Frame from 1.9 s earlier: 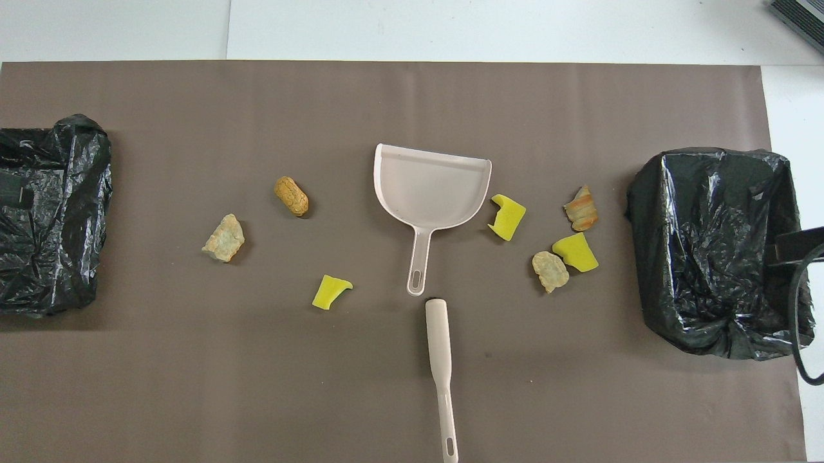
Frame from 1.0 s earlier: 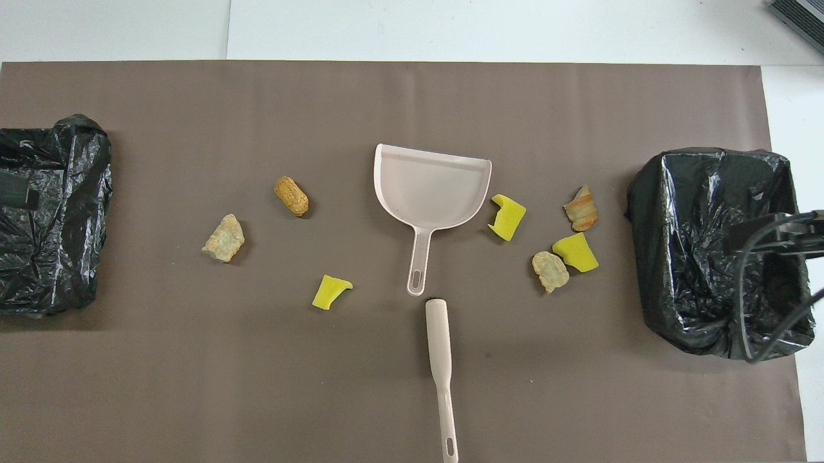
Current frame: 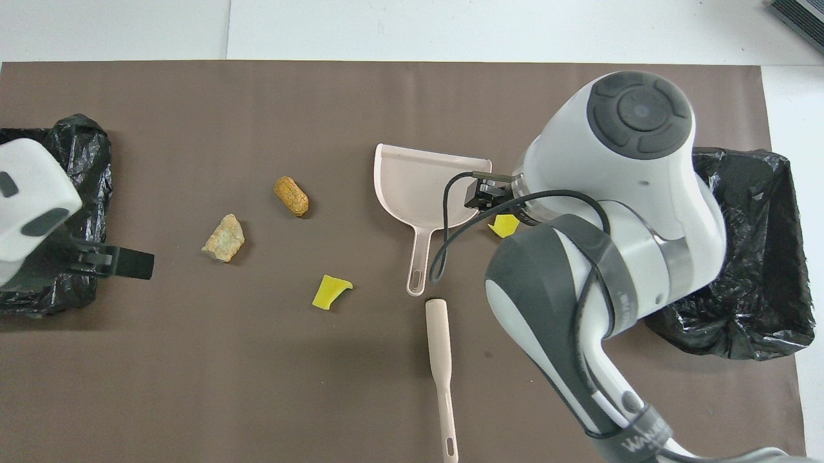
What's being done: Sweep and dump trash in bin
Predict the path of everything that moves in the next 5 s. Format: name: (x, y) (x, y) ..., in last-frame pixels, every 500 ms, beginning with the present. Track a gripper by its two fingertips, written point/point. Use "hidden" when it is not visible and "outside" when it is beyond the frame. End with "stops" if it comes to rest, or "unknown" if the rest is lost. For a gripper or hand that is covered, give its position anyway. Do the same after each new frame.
beige dustpan: (430, 198) (430, 198) (430, 198) (430, 198) (430, 198) (430, 198) (430, 198) (430, 198) (431, 196) (426, 187) (462, 171)
beige hand brush: (442, 376) (442, 376) (442, 376) (442, 376) (442, 376) (442, 376) (438, 376) (426, 382) (338, 356) (255, 312) (189, 241)
robot's left gripper: (149, 269)/(75, 261) (276, 341)/(211, 335) (379, 392)/(319, 388) (446, 415)/(392, 410) (466, 415)/(415, 409) (467, 406)/(423, 402) (455, 407)/(428, 404) (431, 417)/(417, 414) (336, 409)/(321, 407) (262, 343)/(246, 343) (189, 266)/(173, 264)
robot's right gripper: (539, 220)/(481, 207) (488, 228)/(436, 215) (451, 246)/(403, 237) (444, 249)/(397, 240) (442, 255)/(403, 248) (440, 260)/(403, 254) (434, 272)/(398, 264) (434, 274)/(402, 267) (427, 270)/(411, 267) (431, 263)/(415, 262) (510, 248)/(493, 252)

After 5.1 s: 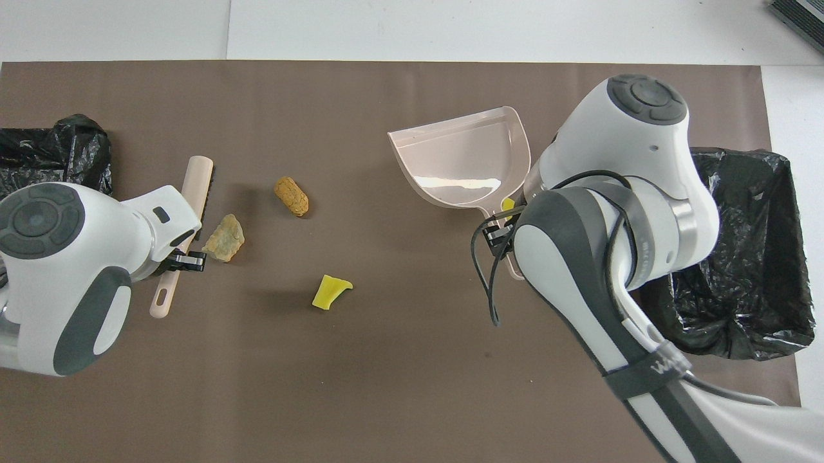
beige dustpan: (467, 170) (489, 189) (476, 236) (463, 268) (456, 286) (444, 289) (436, 288) stops
beige hand brush: (183, 234) (173, 230) (235, 271) (276, 283) (254, 236) (232, 196) (262, 219) (321, 266) (375, 298) (289, 320) (274, 354)
brown oblong nugget: (292, 195) (292, 195) (292, 195) (292, 195) (292, 195) (292, 195) (312, 217) (359, 261) (426, 311) stops
pale bread chunk: (224, 239) (224, 239) (273, 268) (303, 283) (305, 281) (302, 279) (299, 277) hidden hidden (312, 287) (310, 287)
yellow sponge piece: (331, 292) (331, 292) (331, 292) (334, 293) (336, 295) (336, 295) (336, 295) (338, 300) hidden (346, 319) (346, 319)
robot's left gripper: (183, 260)/(168, 258) (165, 255)/(151, 250) (230, 297)/(218, 292) (282, 317)/(269, 312) (250, 269)/(237, 263) (206, 208)/(195, 200) (243, 241)/(233, 234) (310, 290)/(300, 283) (369, 326)/(357, 319) (295, 343)/(280, 341) (285, 379)/(271, 385)
robot's right gripper: (521, 249)/(504, 254) (573, 252)/(560, 265) (580, 261)/(575, 278) (563, 279)/(560, 297) (550, 297)/(547, 315) (530, 302)/(525, 319) (519, 299)/(515, 316) (516, 300)/(513, 317) (516, 300)/(513, 317) (517, 297)/(514, 314) (518, 293)/(516, 310)

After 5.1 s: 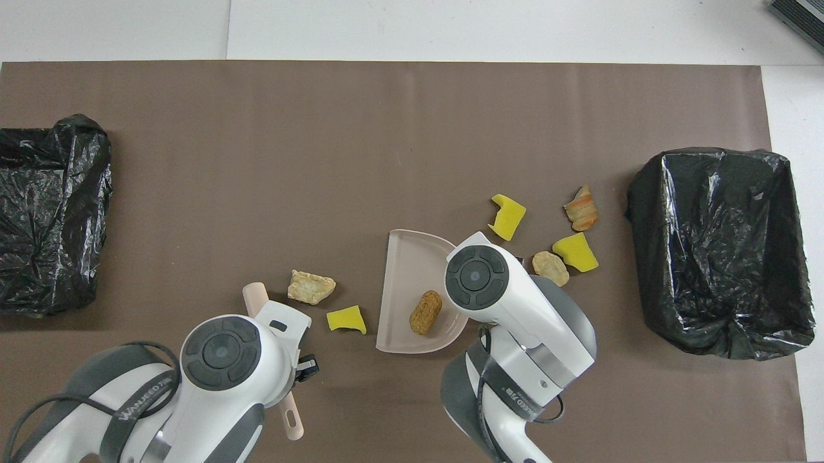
beige dustpan: (435, 292) (435, 292) (435, 292) (436, 290) (451, 274) (500, 242) (636, 208) (767, 209) (792, 226) (805, 242) (805, 242)
beige hand brush: (273, 358) (344, 344) (394, 337) (354, 345) (334, 358) (332, 369) (340, 379) (375, 408) stops
brown oblong nugget: (426, 313) (427, 312) (437, 311) (437, 309) (455, 295) (506, 267) (639, 235) (775, 236) (779, 255) (763, 273) (688, 273)
pale bread chunk: (310, 287) (359, 270) (421, 260) (423, 257) (442, 240) (492, 208) (621, 170) (754, 171) (780, 188) (794, 205) (798, 206)
yellow sponge piece: (346, 319) (367, 315) (416, 316) (416, 316) (431, 302) (477, 273) (605, 240) (738, 242) (741, 260) (732, 277) (723, 273)
robot's left gripper: (291, 380)/(277, 385) (362, 365)/(349, 370) (405, 361)/(392, 362) (366, 364)/(352, 365) (334, 393)/(319, 394) (341, 395)/(326, 395) (349, 406)/(335, 407) (386, 446)/(372, 447) (392, 457)/(379, 458) (393, 450)/(372, 452) (402, 414)/(350, 417)
robot's right gripper: (518, 293)/(516, 310) (518, 293)/(516, 310) (518, 293)/(516, 310) (518, 293)/(516, 310) (533, 276)/(531, 293) (605, 252)/(602, 271) (750, 224)/(746, 244) outside outside outside outside

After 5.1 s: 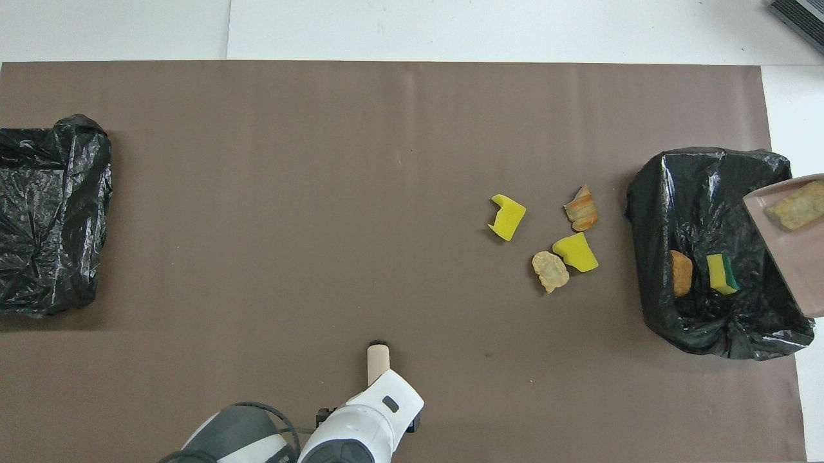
beige dustpan: (805, 242) (805, 238) (808, 230) (771, 185) (707, 136) (614, 111) (508, 125) (421, 167) (380, 194) (376, 198) (375, 199)
pale bread chunk: (798, 206) (724, 231) (713, 254) (711, 260) (711, 260) hidden hidden (711, 260) stops
yellow sponge piece: (722, 273) (726, 270) (740, 272) (744, 273) (744, 273) hidden (744, 273) stops
robot's left gripper: (401, 409)/(348, 410) (352, 346)/(291, 341) (279, 300)/(209, 292) (216, 277)/(141, 264) (205, 269)/(129, 255) (201, 268)/(124, 254) (197, 266)/(120, 253) (179, 260)/(102, 250) (176, 259)/(98, 249) (174, 244)/(97, 234) (172, 223)/(97, 215)
robot's right gripper: outside outside outside outside outside/(807, 209) (684, 200)/(663, 210) (532, 220)/(513, 223) (422, 259)/(405, 260) (383, 271)/(367, 270) (384, 272)/(368, 271) (419, 270)/(369, 267)

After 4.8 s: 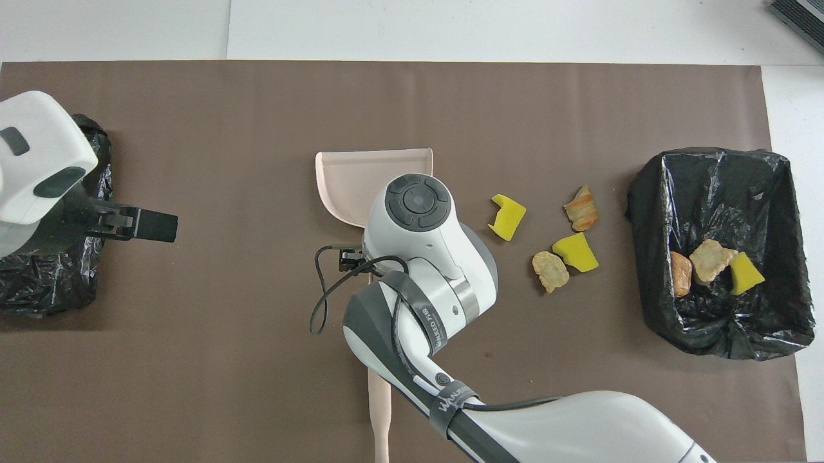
beige dustpan: (375, 199) (375, 199) (375, 199) (375, 199) (375, 199) (375, 199) (375, 199) (378, 193) (364, 170) (367, 192) (376, 219)
beige hand brush: (380, 412) (380, 412) (380, 412) (380, 412) (380, 412) (382, 412) (386, 408) (462, 376) (550, 303) (598, 268) (573, 282)
yellow sponge wedge: (575, 252) (575, 252) (575, 252) (575, 252) (575, 252) (575, 252) (575, 252) (575, 252) (575, 252) (575, 252) (552, 267)
oval bread piece: (550, 271) hidden (550, 271) (550, 271) (550, 271) (550, 271) (550, 271) (550, 271) (550, 271) (550, 271) (534, 284)
robot's left gripper: (169, 229)/(92, 221) (188, 208)/(116, 199) (271, 195)/(211, 182) (366, 214)/(315, 203) (392, 250)/(345, 241) (391, 249)/(348, 241) (389, 246)/(355, 240) (378, 241)/(362, 238) (351, 219)/(336, 213) (328, 223)/(319, 209) (328, 242)/(322, 226)
robot's right gripper: (397, 270)/(359, 269) (459, 308)/(401, 306) (437, 429)/(381, 431) (413, 455)/(362, 457) outside outside (391, 458)/(377, 457) (467, 433)/(452, 431) (562, 338)/(546, 339) (632, 288)/(617, 291) (594, 307)/(580, 310)

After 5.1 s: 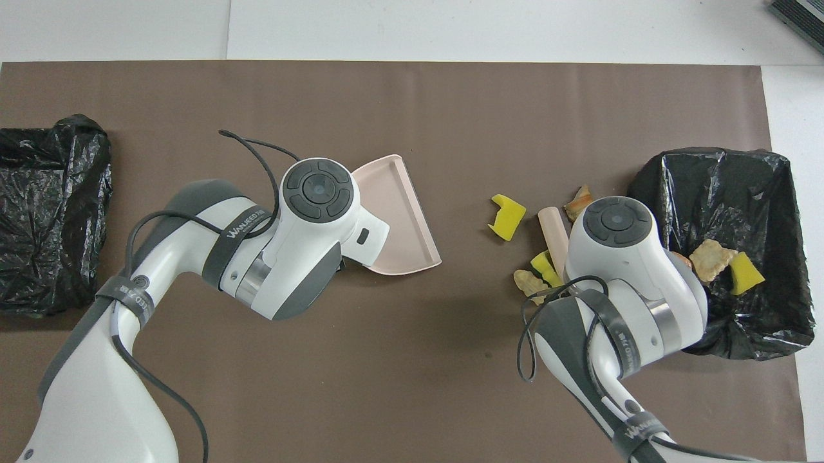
beige dustpan: (377, 221) (380, 249) (384, 261) (394, 284) (389, 296) (389, 297) (389, 297) (388, 296) (388, 296) (388, 295) (383, 290)
beige hand brush: (569, 284) (543, 275) (575, 295) (532, 317) (473, 325) (489, 305) (578, 243) (610, 222) (539, 248) (486, 296) (493, 306)
notched yellow sponge piece: (507, 217) (493, 215) (492, 215) (492, 215) (492, 215) (492, 215) (492, 215) (492, 215) (479, 213) (398, 257) (372, 271)
yellow sponge wedge: (548, 269) (505, 280) (507, 279) (496, 277) (433, 280) (430, 280) (430, 280) (429, 279) (429, 279) (412, 292) (397, 299)
oval bread piece: (532, 286) (513, 305) (511, 307) (506, 306) (469, 306) (465, 308) (465, 309) (465, 309) (465, 309) (460, 321) (456, 322)
orange striped bread piece: (581, 208) (581, 208) (581, 208) (581, 208) (581, 208) (581, 208) (581, 208) (581, 208) (507, 233) (452, 284) (427, 305)
robot's left gripper: (328, 245)/(323, 229) (328, 272)/(324, 256) (331, 282)/(327, 266) (342, 304)/(338, 288) (333, 316)/(330, 300) (333, 316)/(330, 299) (333, 316)/(329, 300) (332, 315)/(328, 299) (332, 315)/(329, 298) stops
robot's right gripper: (587, 310)/(574, 313) (558, 303)/(544, 304) (592, 329)/(576, 329) (547, 351)/(533, 351) (480, 361)/(467, 360) (480, 350)/(468, 348) (594, 278)/(579, 280) (643, 235)/(629, 240) (556, 270)/(544, 274) (500, 329)/(488, 333) (477, 354)/(465, 357)

